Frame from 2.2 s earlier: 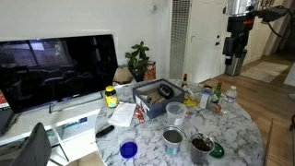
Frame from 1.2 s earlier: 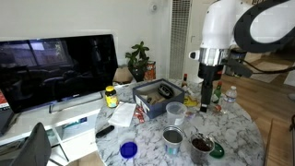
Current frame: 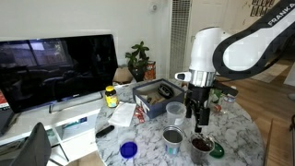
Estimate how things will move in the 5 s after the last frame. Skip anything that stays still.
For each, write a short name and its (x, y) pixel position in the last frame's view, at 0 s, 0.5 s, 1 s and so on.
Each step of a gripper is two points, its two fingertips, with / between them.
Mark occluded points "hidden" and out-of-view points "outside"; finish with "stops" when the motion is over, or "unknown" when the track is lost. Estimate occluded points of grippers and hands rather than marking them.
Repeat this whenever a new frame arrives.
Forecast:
clear plastic cup with dark contents: (201, 149) (201, 149) (201, 149) (201, 149) (201, 149) (201, 151) (200, 154) (199, 151) (199, 144) (199, 136) (193, 132)
gripper: (188, 118)/(197, 131) (191, 125)/(204, 138) (192, 131)/(205, 144) (190, 133)/(203, 146) (187, 133)/(199, 146) (190, 138)/(195, 143) (191, 141)/(192, 142) (190, 141)/(191, 142) (195, 143)/(196, 143) (192, 130)/(193, 131) (181, 113)/(182, 113)

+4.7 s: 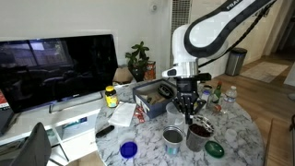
clear plastic cup with dark contents: (199, 134) (191, 132) (183, 130) (177, 130) (180, 136) (182, 139) (185, 140) (188, 141) stops
tin can with white and blue label: (172, 141) (172, 141) (172, 141) (173, 142) (177, 146) (180, 148) (183, 148) (187, 149) (188, 148) stops
gripper: (189, 123)/(190, 124) (176, 111)/(178, 112) (167, 115)/(169, 116) (168, 122)/(169, 122) (169, 129)/(170, 129) (175, 136)/(176, 136) (177, 137)/(178, 137) (178, 137)/(180, 137) (180, 135)/(182, 135) (173, 133)/(186, 131) (167, 112)/(186, 114)

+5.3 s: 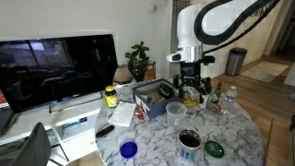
gripper: (181, 98)/(200, 103) (203, 94)/(223, 100) (211, 95)/(232, 98) (229, 103)/(248, 103) (230, 106)/(249, 106) (227, 115)/(246, 115) (228, 120)/(247, 122) (231, 127)/(248, 128) (235, 132)/(248, 134) (235, 133)/(248, 134) (240, 135)/(243, 135)

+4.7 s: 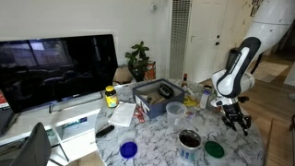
small translucent plastic cup: (230, 136) (230, 136) (230, 136) (230, 136) (230, 136) (230, 136) (231, 138) (229, 138) (223, 136) (218, 135) (216, 135)
gripper: (237, 134)/(247, 135) (241, 135)/(241, 135) (237, 134)/(245, 135) (235, 133)/(249, 136) (236, 135)/(248, 137) (236, 136)/(247, 138) (241, 141)/(246, 142) (240, 138)/(241, 138) (232, 134)/(233, 134) (225, 133)/(226, 134) (221, 132)/(222, 132)

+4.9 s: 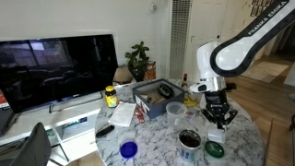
small translucent plastic cup: (217, 135) (213, 135) (201, 134) (194, 133) (192, 133) (190, 133) (189, 134) (189, 136) (188, 137) (189, 139) (190, 141)
gripper: (221, 132)/(223, 133) (217, 132)/(219, 132) (201, 129)/(203, 129) (193, 126)/(194, 126) (190, 124)/(192, 124) (188, 125)/(189, 125) (188, 125)/(189, 126) (188, 127)/(189, 127) (187, 127)/(188, 127) (187, 130)/(189, 130) (188, 131)/(189, 131)

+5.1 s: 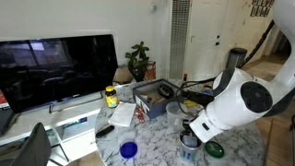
gripper: (188, 131)/(189, 131) (189, 131)/(190, 131) (189, 131)/(191, 131) (189, 132)/(191, 132) (187, 131)/(188, 131) (183, 131)/(184, 131) (183, 127)/(184, 127) (186, 127)/(187, 127) (189, 129)/(190, 129) (192, 128)/(193, 128) (191, 129)/(192, 130)

